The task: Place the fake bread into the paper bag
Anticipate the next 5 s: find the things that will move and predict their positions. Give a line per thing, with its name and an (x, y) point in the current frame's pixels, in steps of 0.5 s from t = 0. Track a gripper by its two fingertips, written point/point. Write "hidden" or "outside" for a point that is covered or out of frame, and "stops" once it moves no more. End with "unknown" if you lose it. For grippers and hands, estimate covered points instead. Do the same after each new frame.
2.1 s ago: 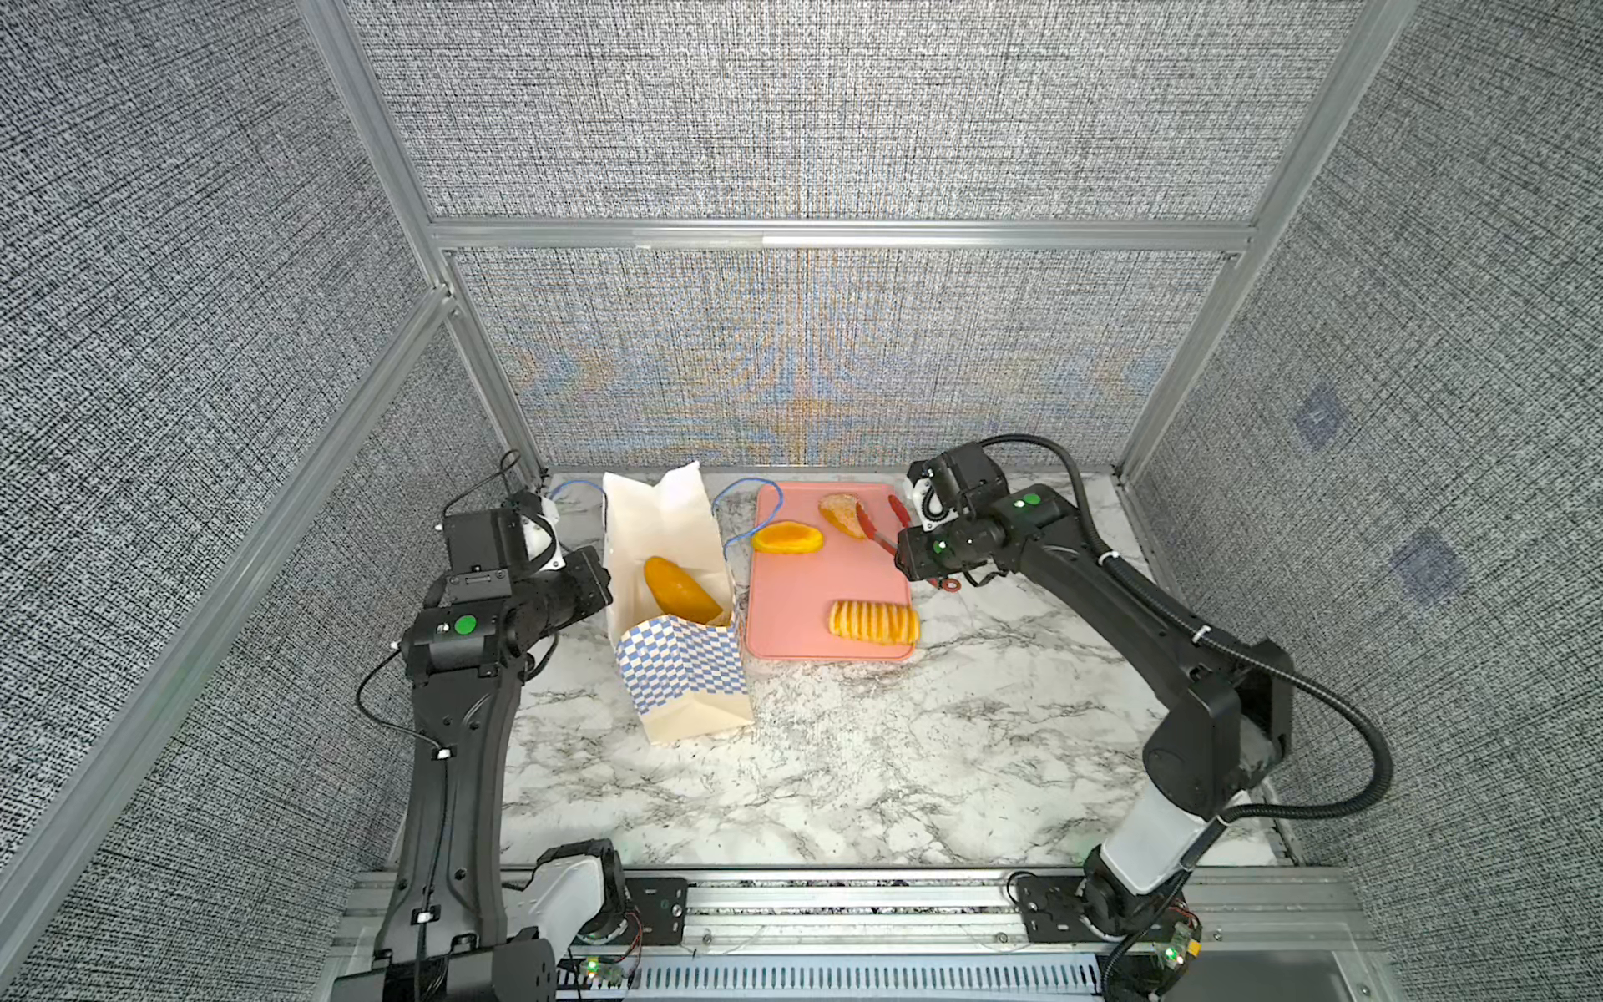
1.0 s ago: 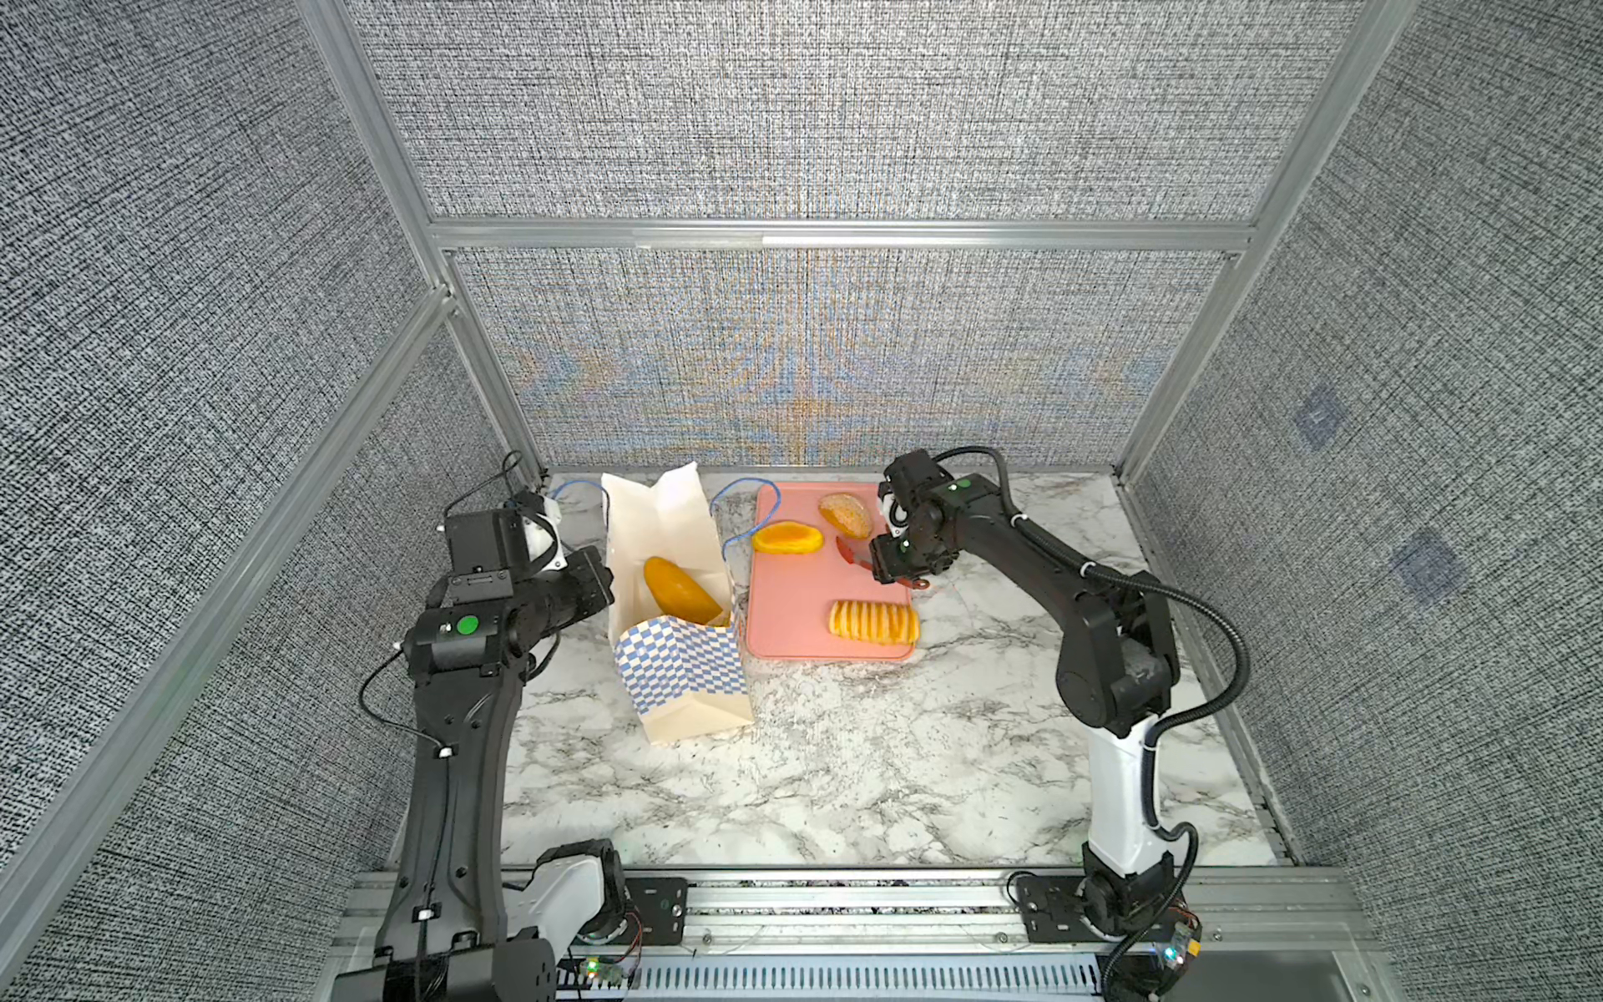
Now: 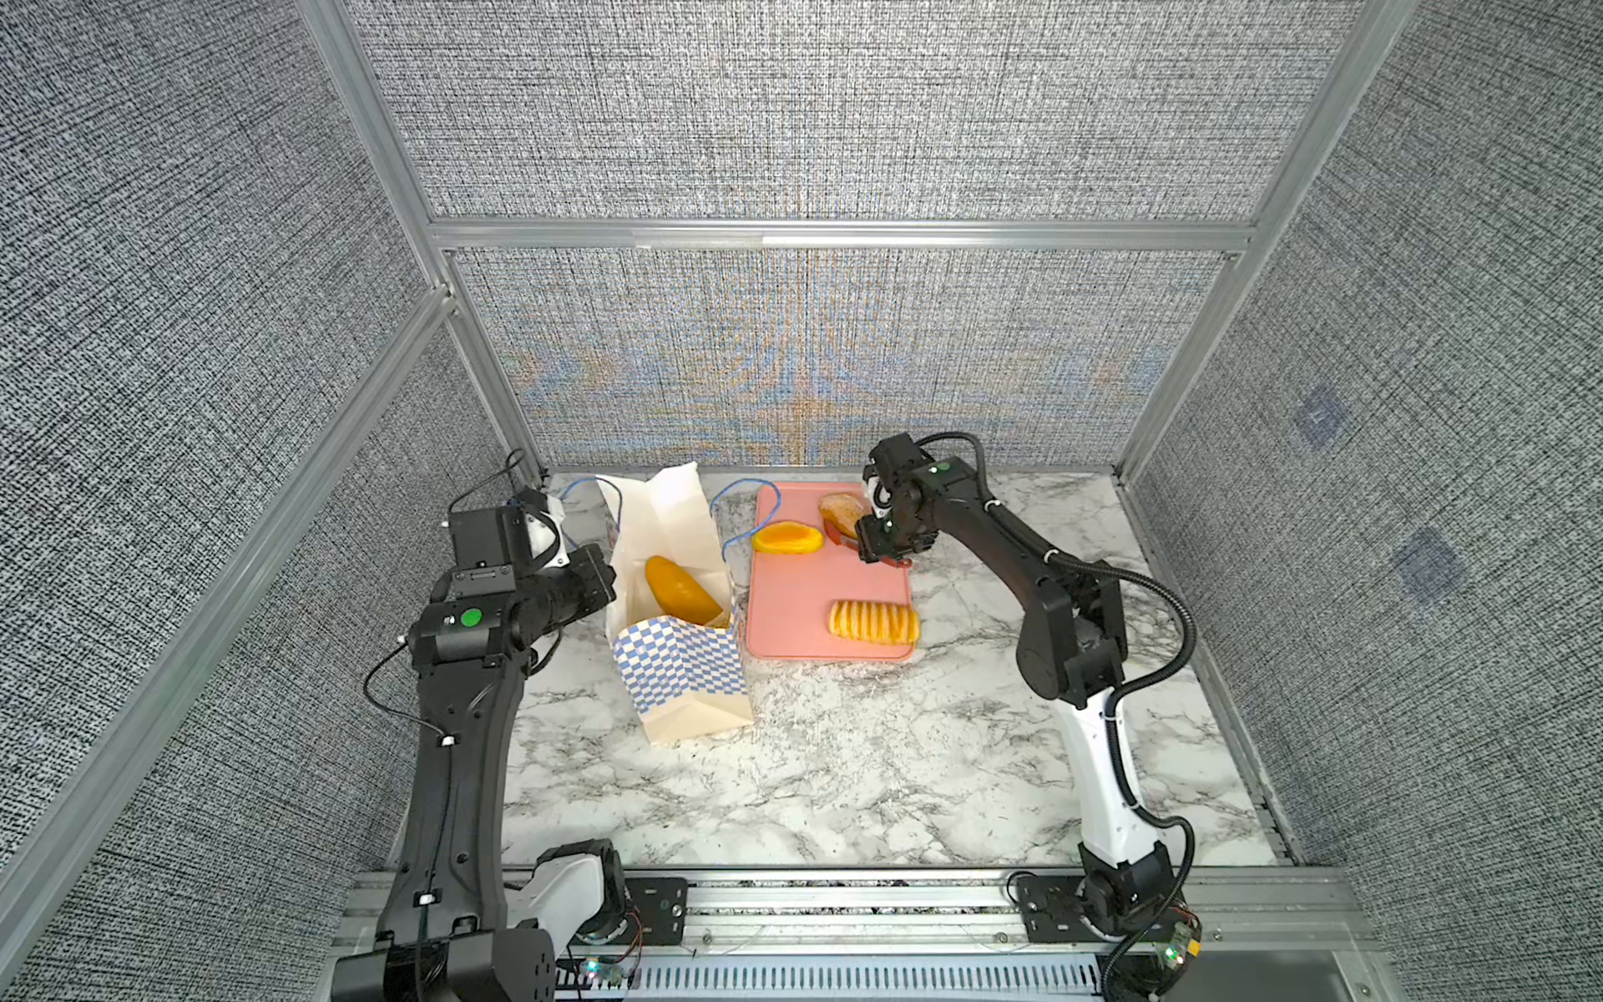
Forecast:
sesame bread roll: (844, 516) (847, 516) (849, 514) (860, 511) (874, 504) (881, 474) (883, 447) (866, 438) (848, 429) (812, 427) (754, 442)
red-tipped tongs: (872, 536) (869, 531) (871, 529) (885, 532) (903, 535) (914, 520) (920, 503) (911, 500) (903, 497) (877, 501) (828, 516)
robot's right gripper: (863, 554)/(895, 547) (862, 548)/(891, 542) (865, 545)/(890, 540) (880, 550)/(905, 546) (899, 548)/(925, 545) (911, 532)/(938, 529) (922, 515)/(950, 512) (923, 508)/(951, 505) (908, 515)/(935, 510) (874, 521)/(900, 513) (826, 534)/(853, 521)

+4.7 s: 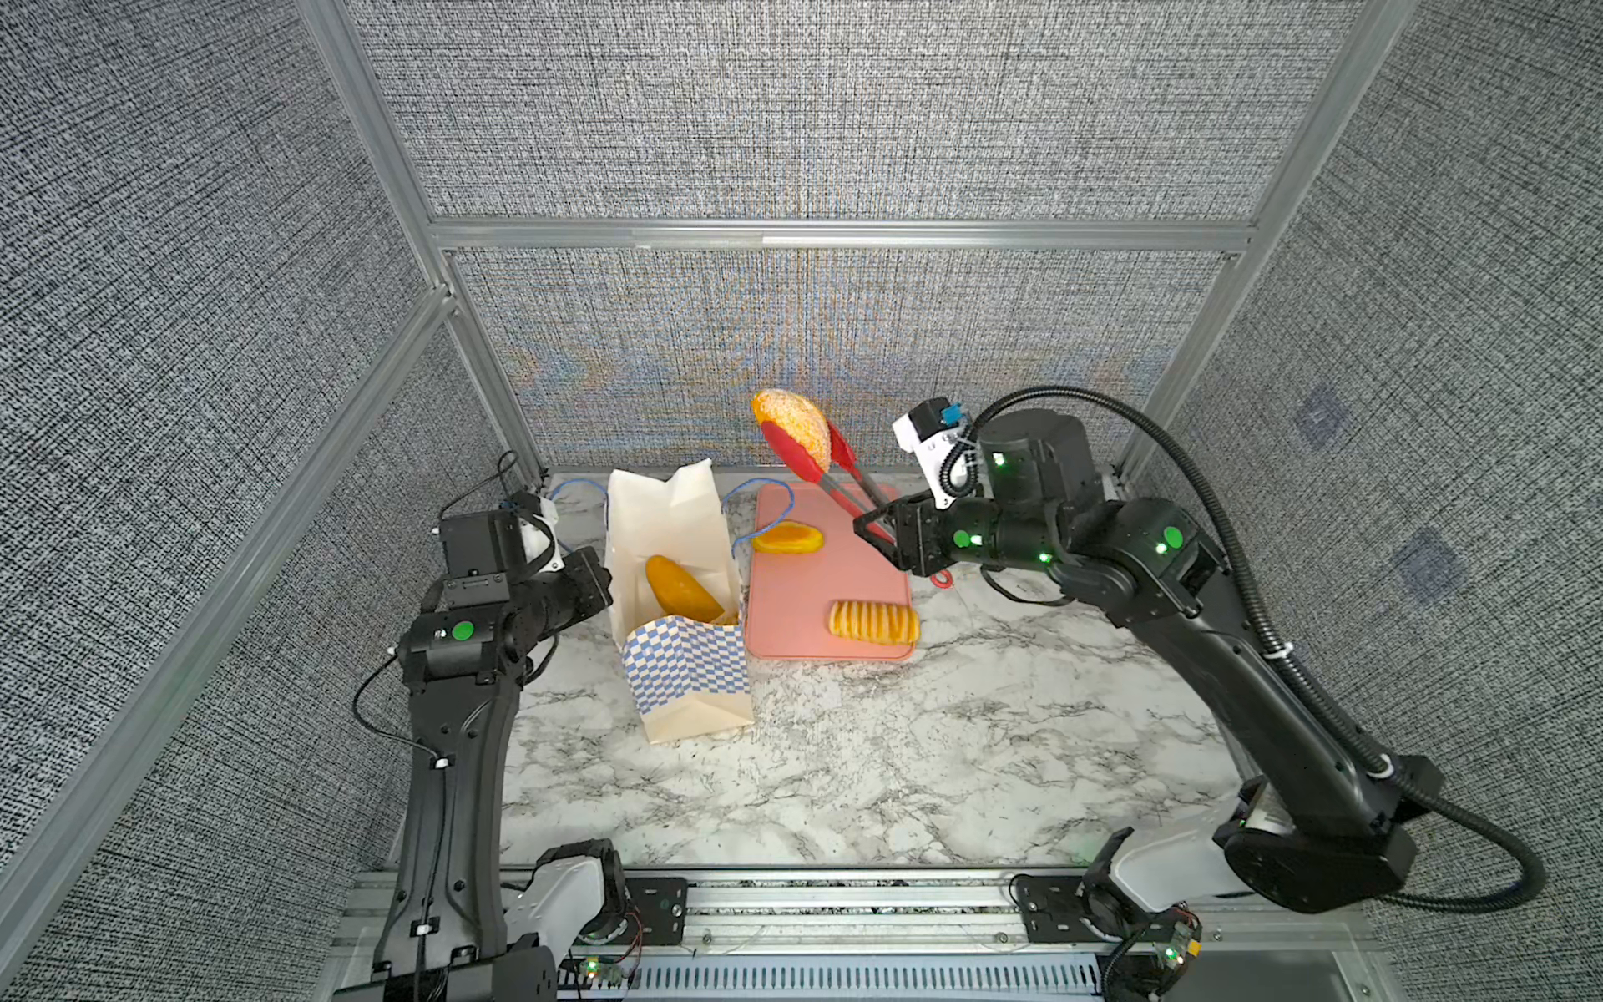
sesame bread roll: (792, 428) (729, 451) (678, 491) (665, 525) (670, 542) (677, 553) hidden hidden hidden hidden hidden
red-tipped tongs: (862, 504) (806, 524) (749, 545) (731, 574) (732, 586) (734, 592) (751, 574) (771, 554) (792, 533) (855, 517) (917, 540)
robot's right gripper: (856, 525)/(882, 516) (804, 543)/(831, 528) (755, 572)/(782, 551) (740, 596)/(766, 574) (735, 608)/(762, 585) (735, 618)/(764, 593) (735, 617)/(767, 589) (747, 601)/(781, 572) (781, 566)/(818, 538) (840, 543)/(879, 518) (917, 556)/(956, 540)

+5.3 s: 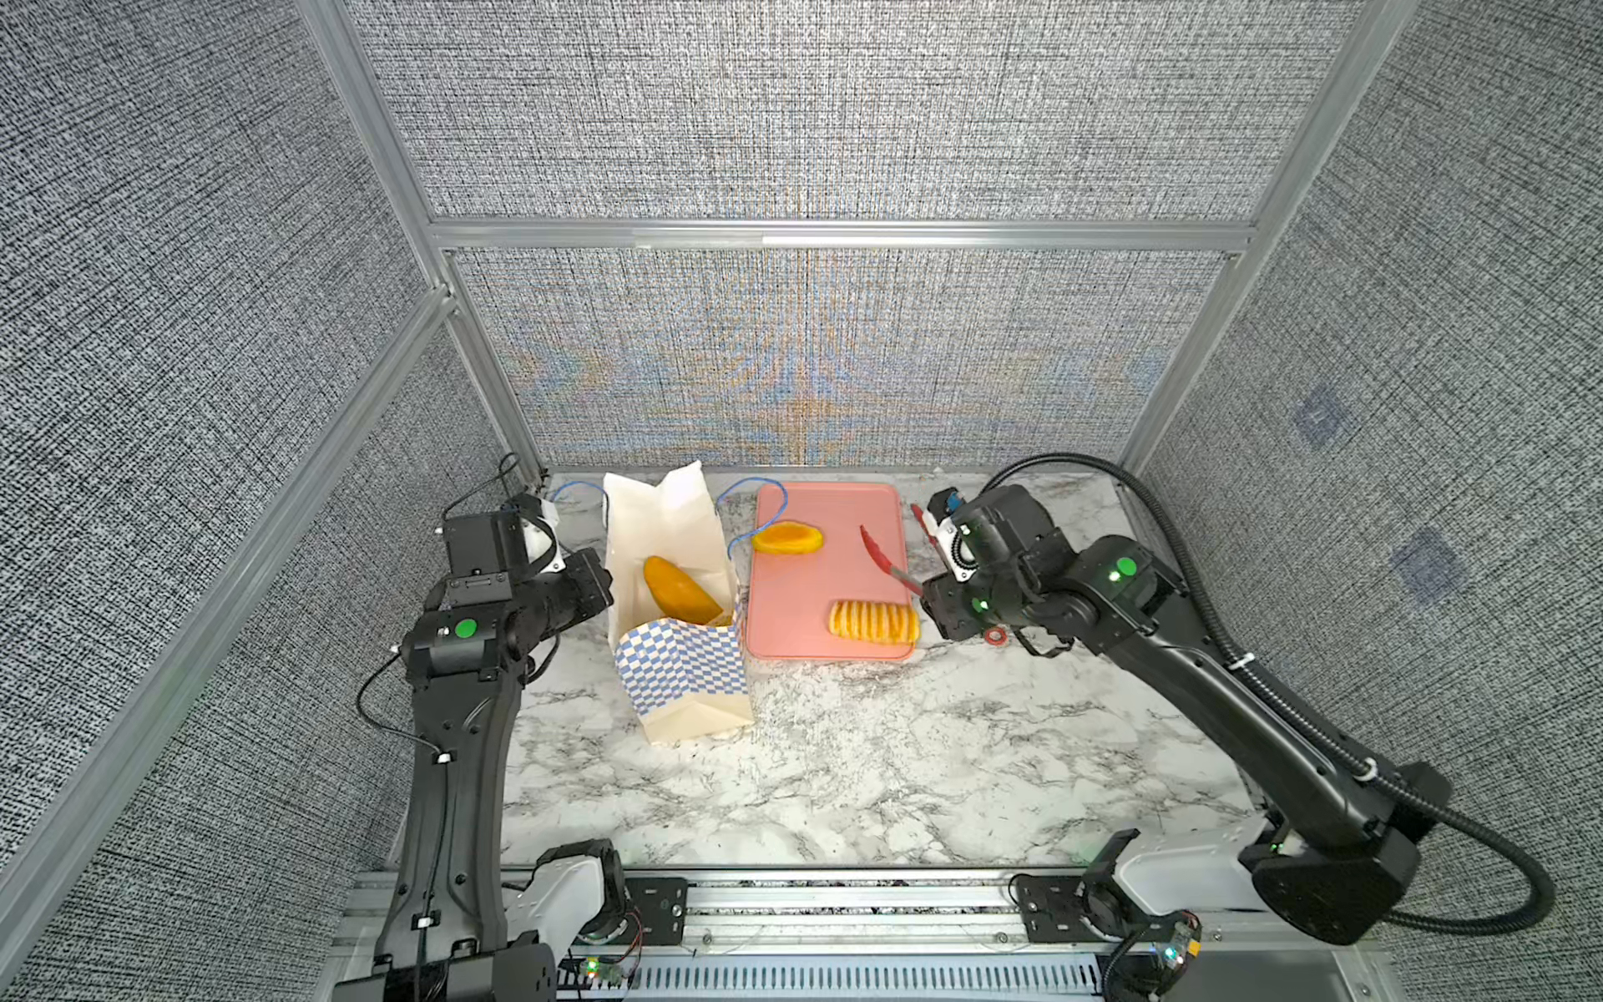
ridged striped bread: (874, 621) (874, 621) (874, 621) (874, 621) (874, 621) (874, 621) (874, 619) (872, 614) (868, 604) (867, 591) (869, 574)
red-tipped tongs: (939, 579) (918, 607) (899, 616) (874, 624) (874, 626) (880, 622) (880, 619) (877, 614) (875, 604) (879, 594) (884, 581)
robot's right gripper: (925, 602)/(962, 586) (907, 642)/(940, 624) (889, 650)/(919, 628) (873, 652)/(898, 625) (873, 653)/(895, 625) (883, 652)/(905, 626) (882, 638)/(903, 614) (883, 635)/(899, 616) (882, 623)/(896, 608) (888, 607)/(904, 594) (890, 596)/(909, 585)

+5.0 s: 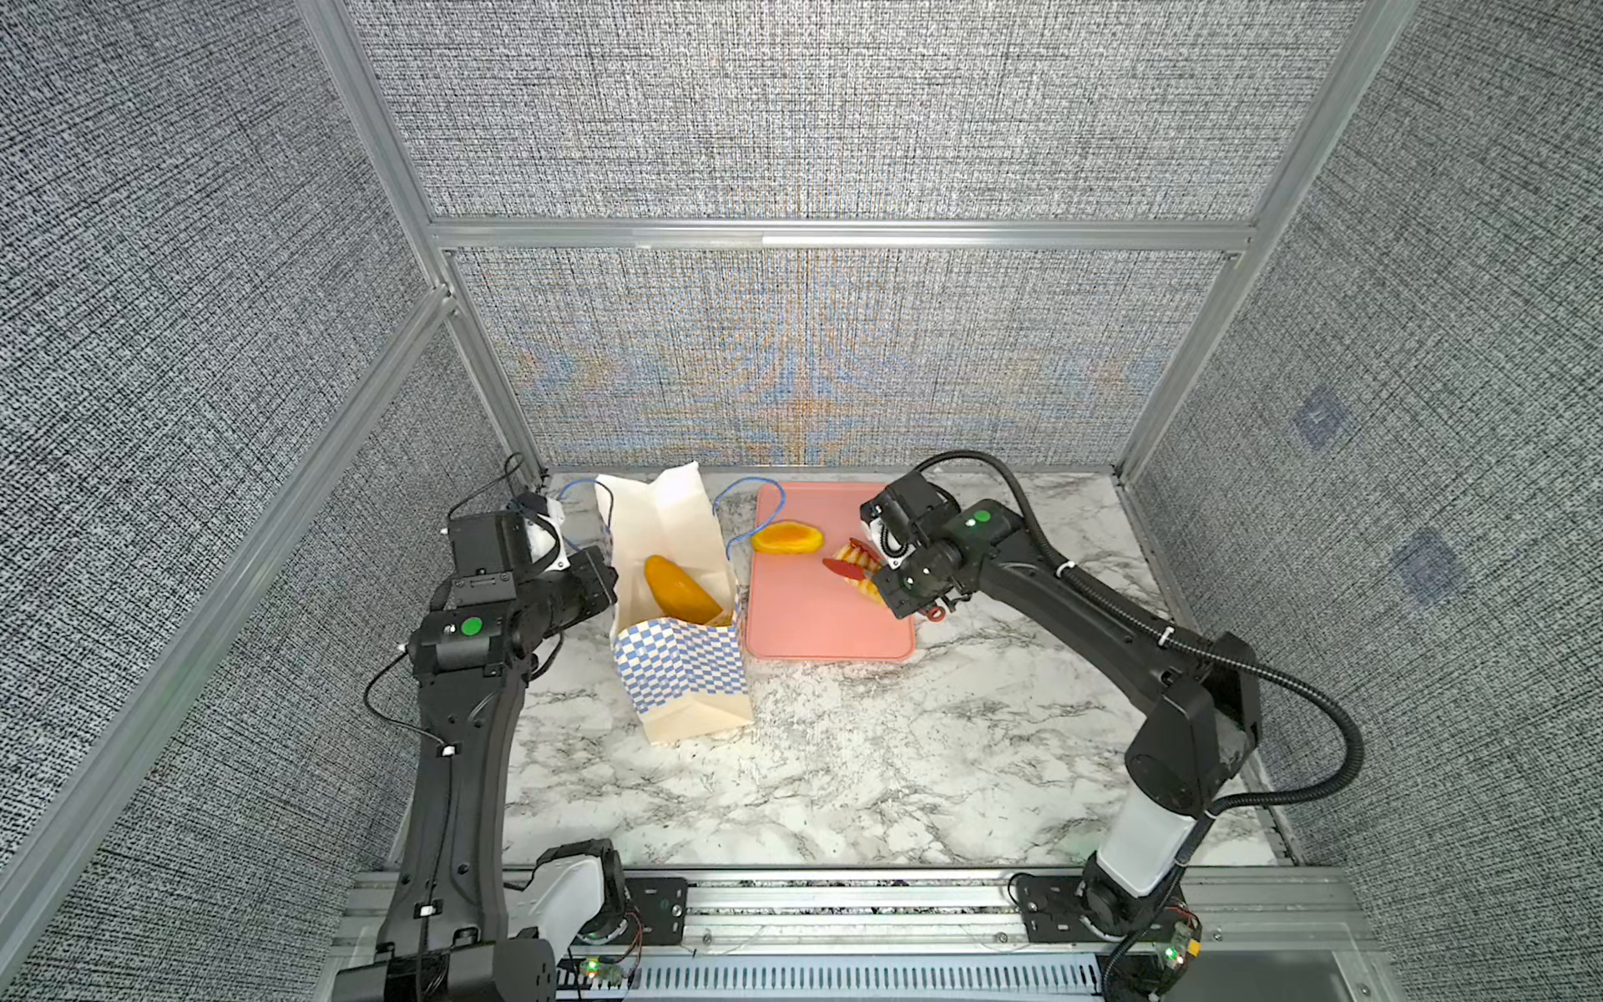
ridged striped bread: (869, 574) (879, 554) (887, 525) (891, 501) (886, 479) (880, 458) (855, 443) (797, 451) (737, 470) (697, 487) (687, 505)
red-tipped tongs: (884, 581) (894, 569) (903, 548) (912, 524) (913, 505) (914, 487) (896, 475) (848, 481) (790, 498) (748, 512) (734, 526)
robot's right gripper: (890, 596)/(909, 585) (899, 581)/(919, 575) (906, 559)/(928, 554) (914, 534)/(937, 530) (920, 517)/(943, 513) (918, 504)/(941, 500) (899, 494)/(920, 490) (852, 503)/(872, 497) (796, 526)/(815, 516) (750, 535)/(769, 526) (734, 553)/(753, 546)

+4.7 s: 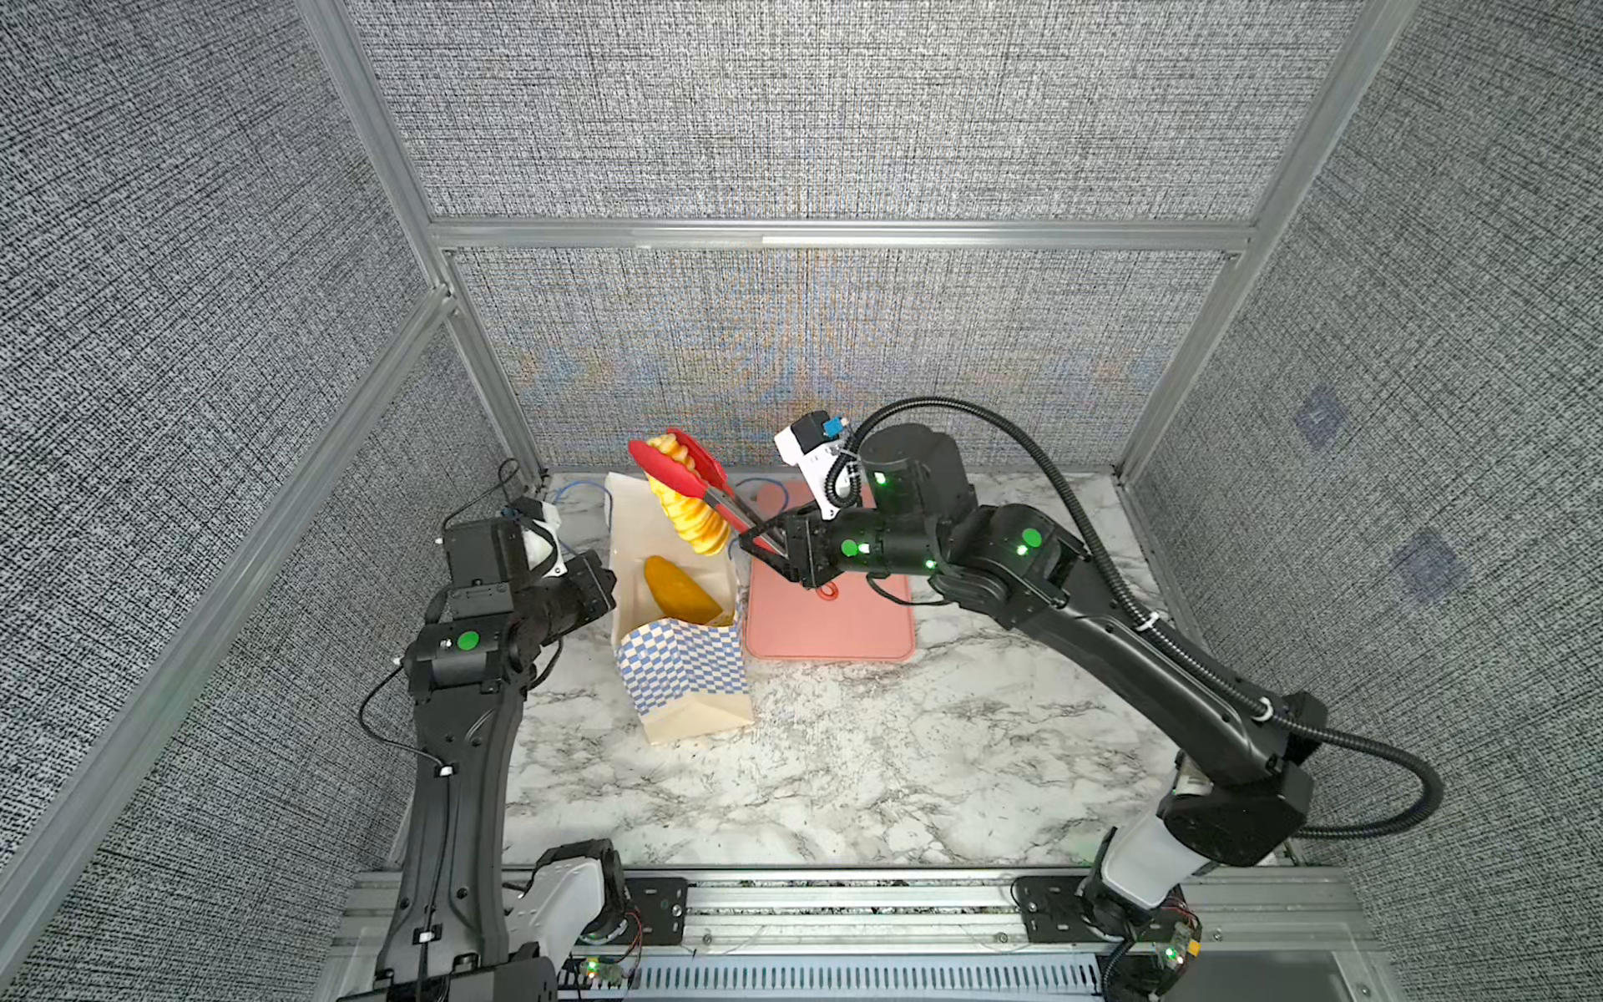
ridged striped bread: (686, 493) (687, 512) (688, 530) (689, 549) (676, 594) (664, 609) stops
red-tipped tongs: (736, 516) (733, 533) (730, 549) (726, 566) (731, 564) (736, 553) (772, 511) (850, 483) (892, 501) (872, 529) (858, 546)
robot's right gripper: (742, 540)/(761, 532) (732, 563)/(751, 557) (726, 585)/(745, 577) (725, 590)/(750, 578) (720, 588)/(751, 574) (721, 580)/(752, 564) (762, 536)/(795, 519) (840, 507)/(874, 497) (876, 516)/(907, 516) (856, 543)/(881, 551) (846, 556)/(867, 568)

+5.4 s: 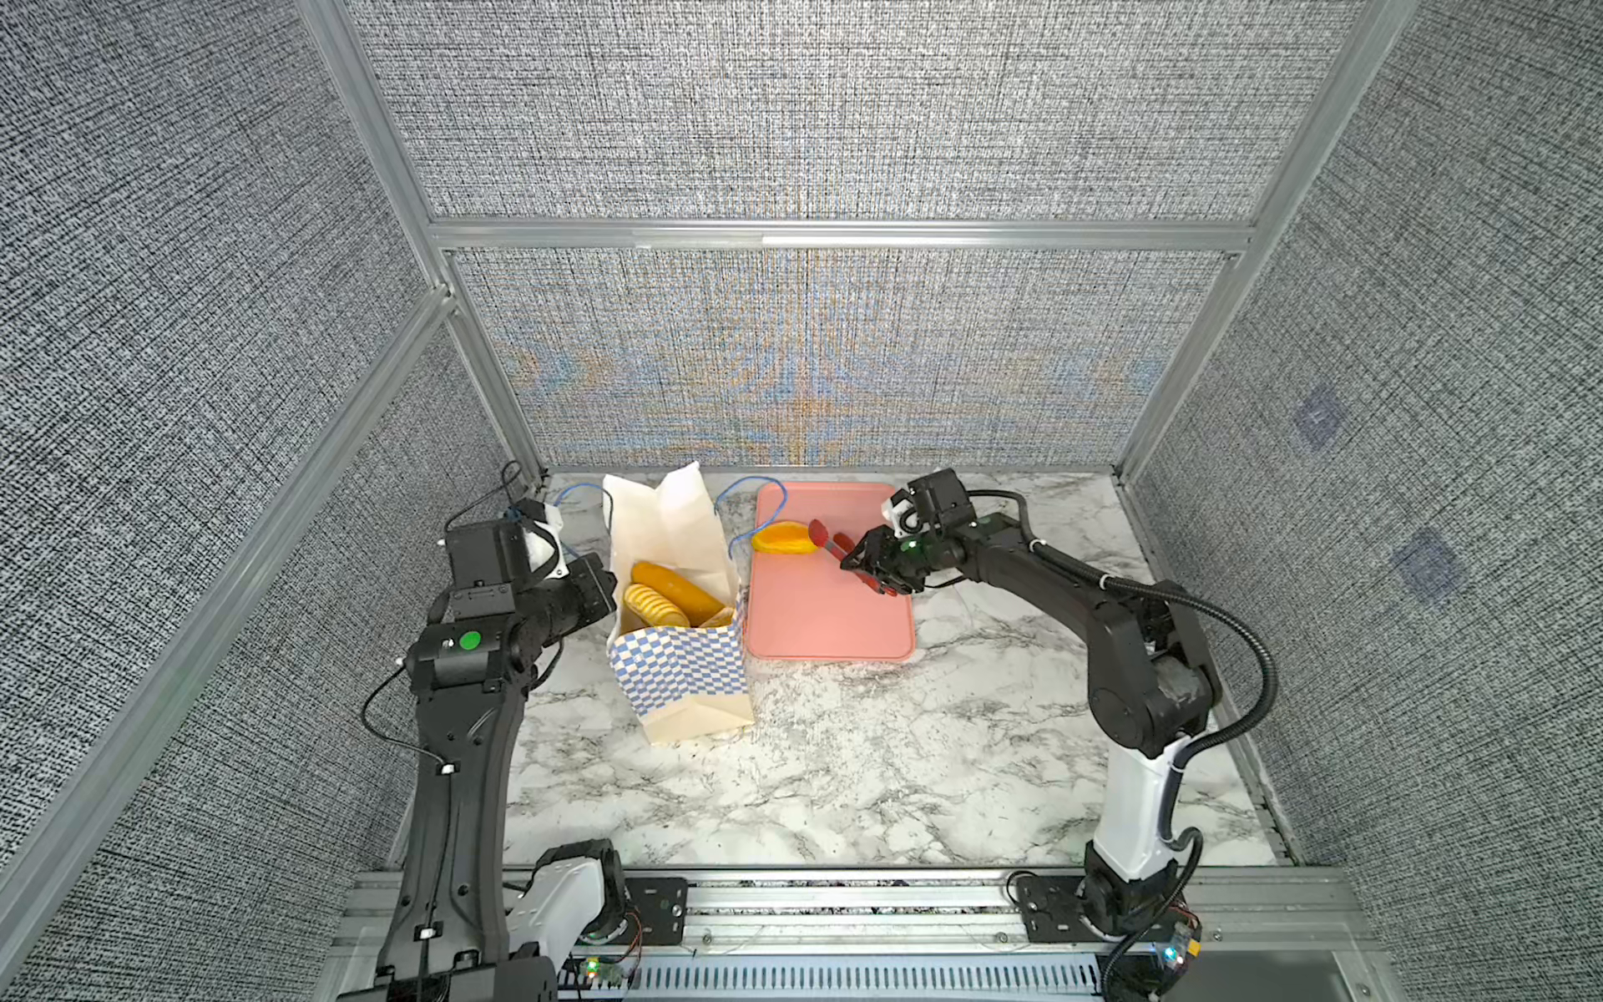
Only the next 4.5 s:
small oval yellow bread: (786, 539) (786, 539) (786, 537) (794, 527) (803, 516) (823, 510) (851, 507) (878, 492) (889, 468) (872, 443)
red-tipped tongs: (854, 556) (846, 558) (840, 557) (849, 549) (862, 540) (885, 536) (916, 538) (944, 533) (960, 520) (953, 500)
robot's right gripper: (842, 565)/(862, 578) (834, 568)/(854, 581) (828, 565)/(845, 578) (842, 564)/(852, 572) (857, 552)/(867, 560) (882, 544)/(894, 550) (913, 551)/(927, 555) (940, 556)/(955, 558) (957, 536)/(974, 537) (948, 516)/(966, 515)

